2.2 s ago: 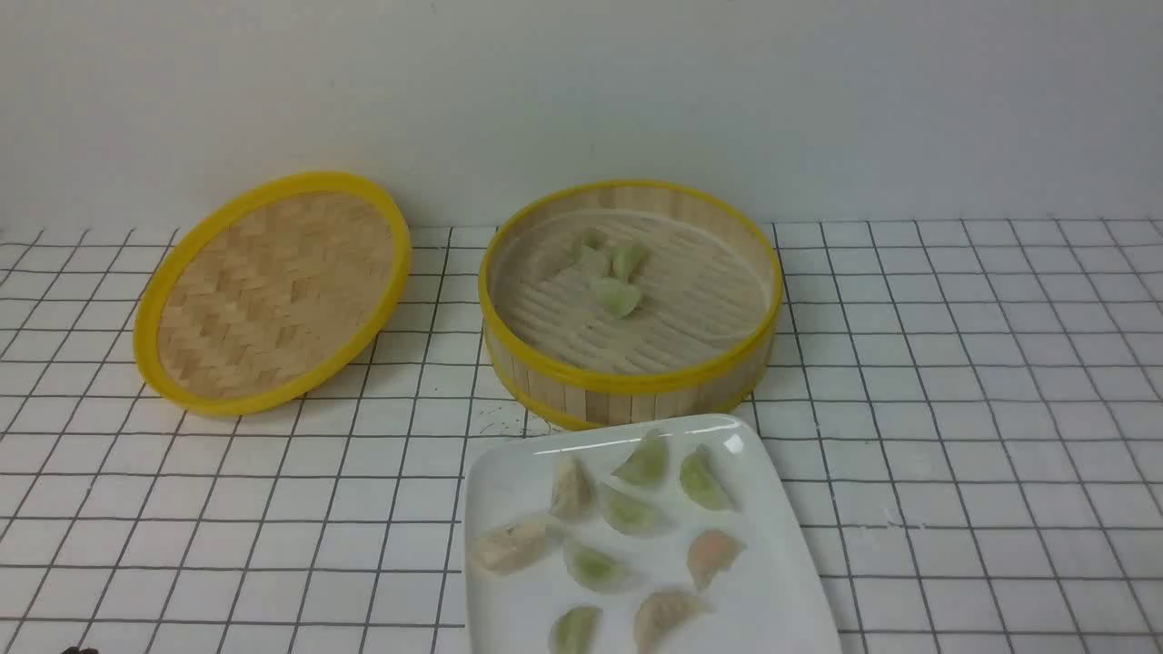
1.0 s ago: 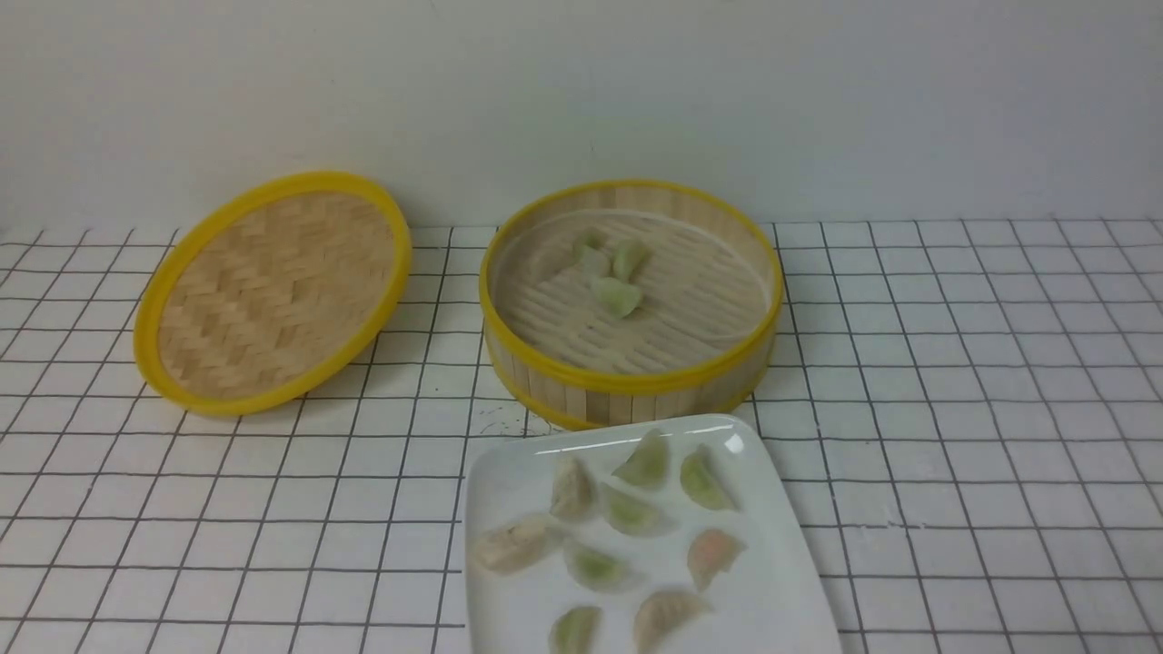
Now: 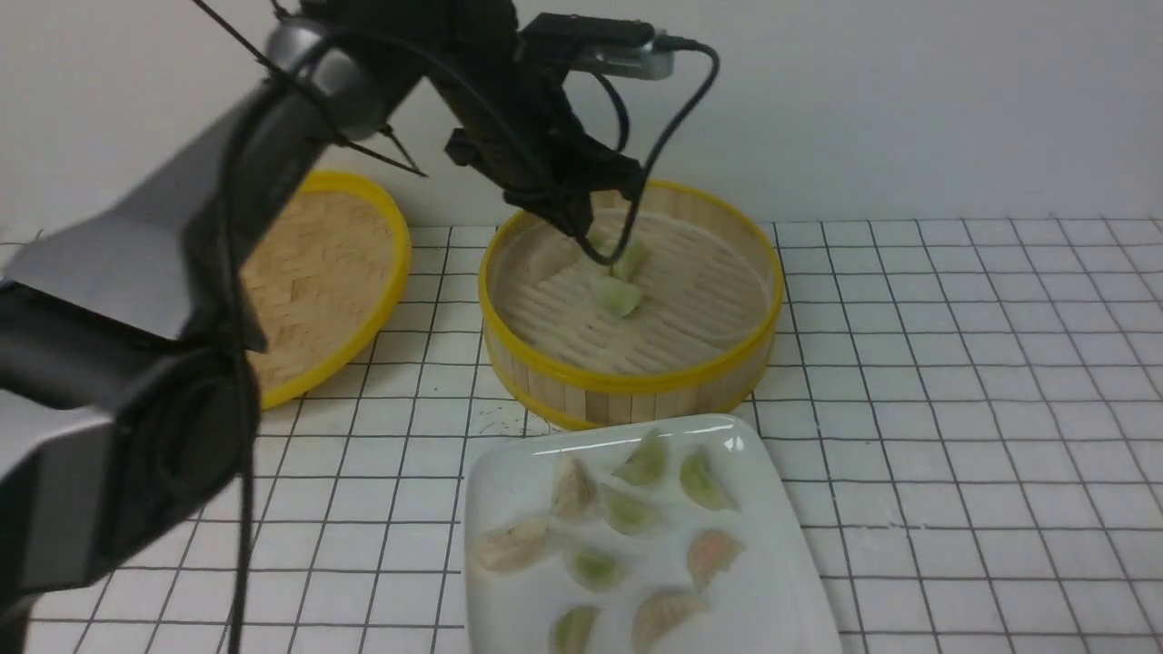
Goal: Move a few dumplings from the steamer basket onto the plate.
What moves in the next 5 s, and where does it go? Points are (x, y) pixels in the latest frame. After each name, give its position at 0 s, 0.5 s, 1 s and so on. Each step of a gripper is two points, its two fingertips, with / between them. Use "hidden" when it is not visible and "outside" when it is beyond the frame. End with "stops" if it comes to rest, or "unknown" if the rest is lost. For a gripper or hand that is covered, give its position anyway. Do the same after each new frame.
pale beige dumpling: (549, 262) (549, 262) hidden (543, 263) hidden hidden hidden (531, 574) (526, 592) stops
green dumpling: (616, 296) (616, 296) (681, 303) stops
robot's left gripper: (582, 223)/(582, 223) (600, 273)/(633, 290) (588, 282)/(626, 306) (584, 211)/(584, 211) (526, 237)/(552, 257) (539, 264)/(558, 278) (529, 122)/(552, 133) (534, 544)/(556, 558) (529, 487)/(576, 523) (552, 214)/(600, 231) (566, 250)/(607, 267)

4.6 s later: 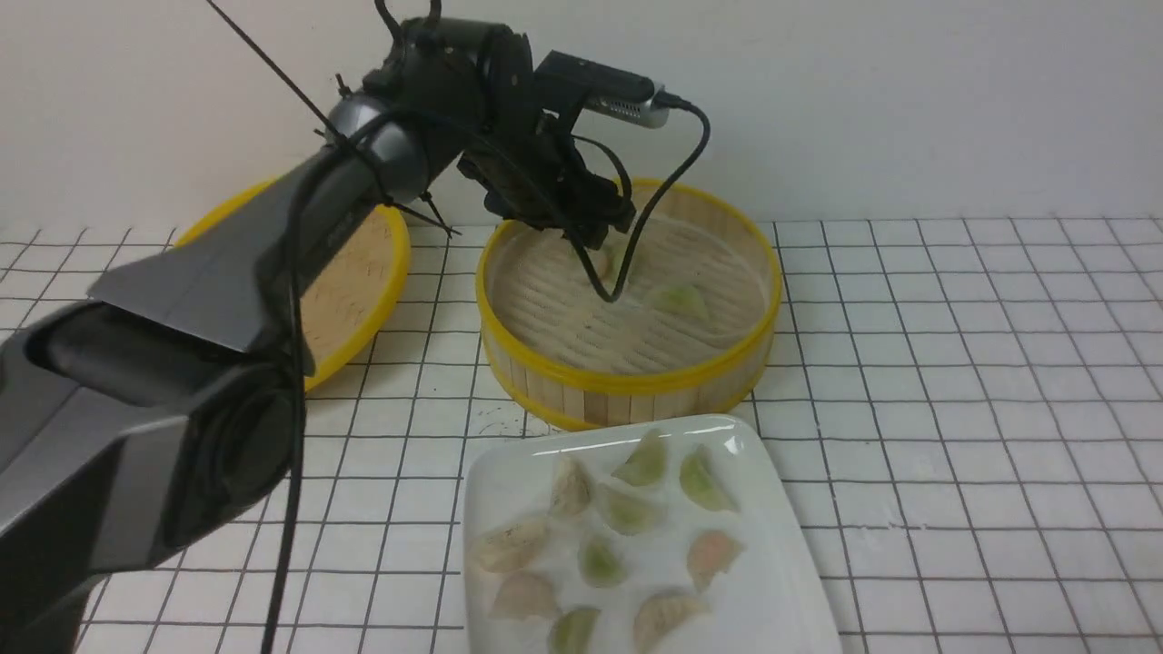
pink and white dumpling: (591, 265) hidden hidden hidden hidden (592, 574) stops
green dumpling: hidden hidden (585, 242) hidden hidden hidden (585, 242) hidden hidden hidden (552, 127)
robot's left gripper: (554, 218)/(599, 234) (564, 254)/(604, 272) (561, 247)/(580, 256) (525, 101)/(552, 109) (484, 534)/(509, 548) (533, 426)/(601, 453) (511, 196)/(569, 211) (542, 230)/(593, 248) (557, 229)/(605, 250) (578, 237)/(590, 242) (552, 105)/(568, 108)

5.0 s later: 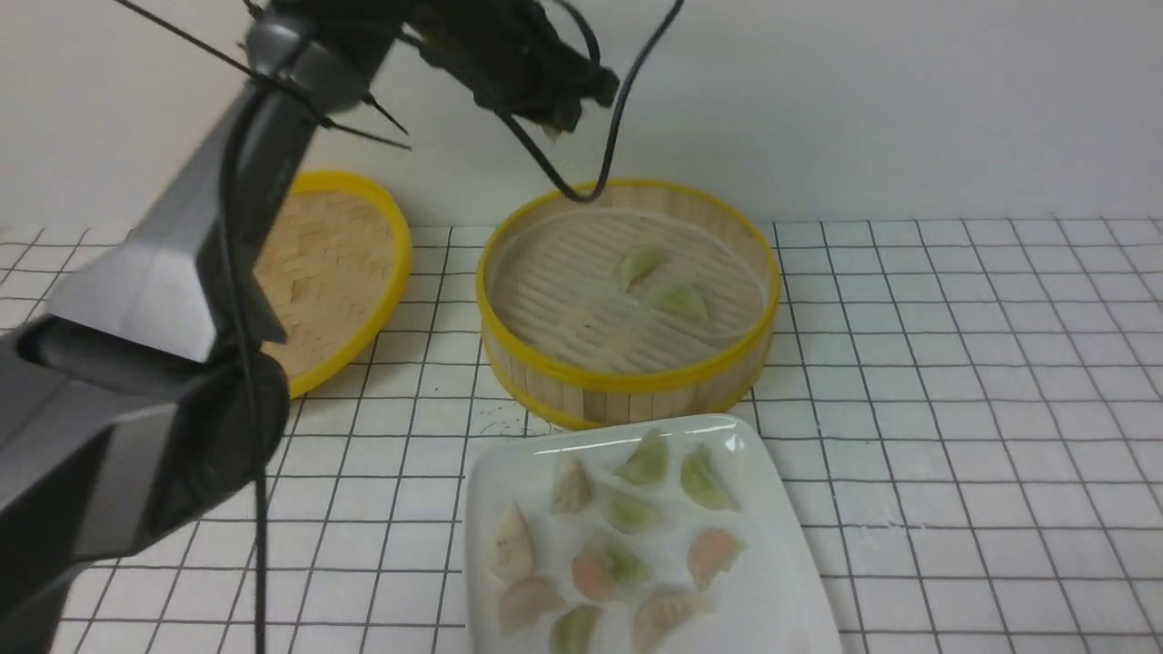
green dumpling: (552, 127) hidden hidden (523, 638) stops
robot's left gripper: (552, 105)/(568, 108) (514, 406)/(532, 412) (521, 614)/(550, 631) (524, 511)/(546, 524) (422, 255)/(422, 255) (351, 283)/(351, 283) (33, 334)/(33, 334) outside outside outside (35, 646)/(35, 646)

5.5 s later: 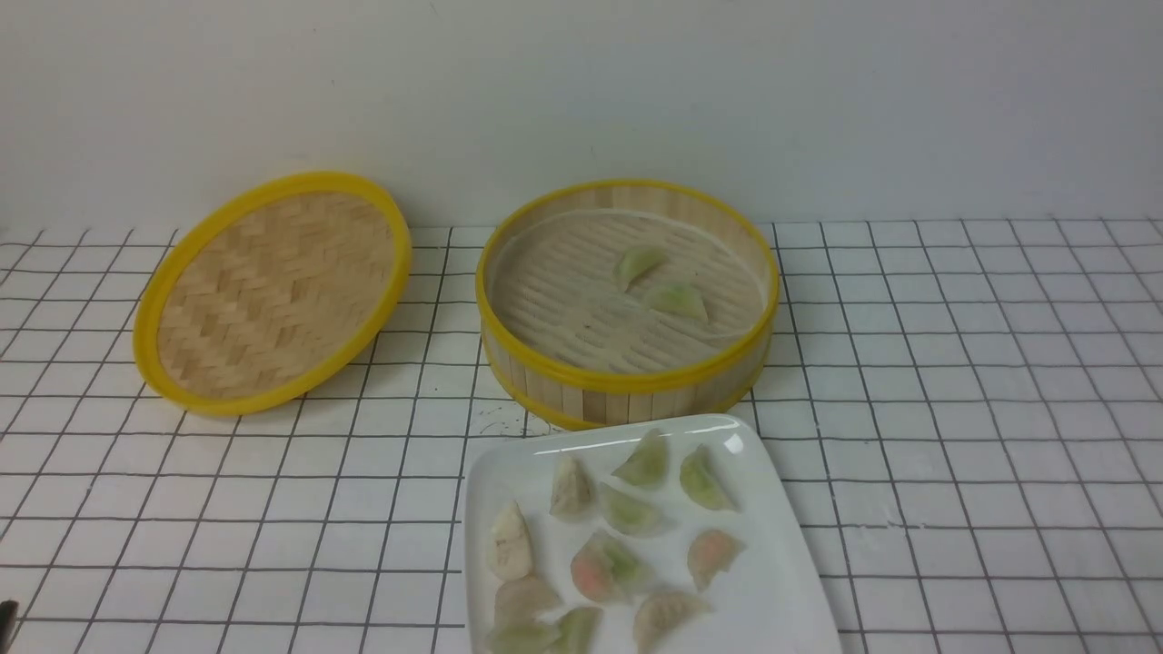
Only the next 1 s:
robot's left gripper: (6, 618)/(6, 618) outside outside

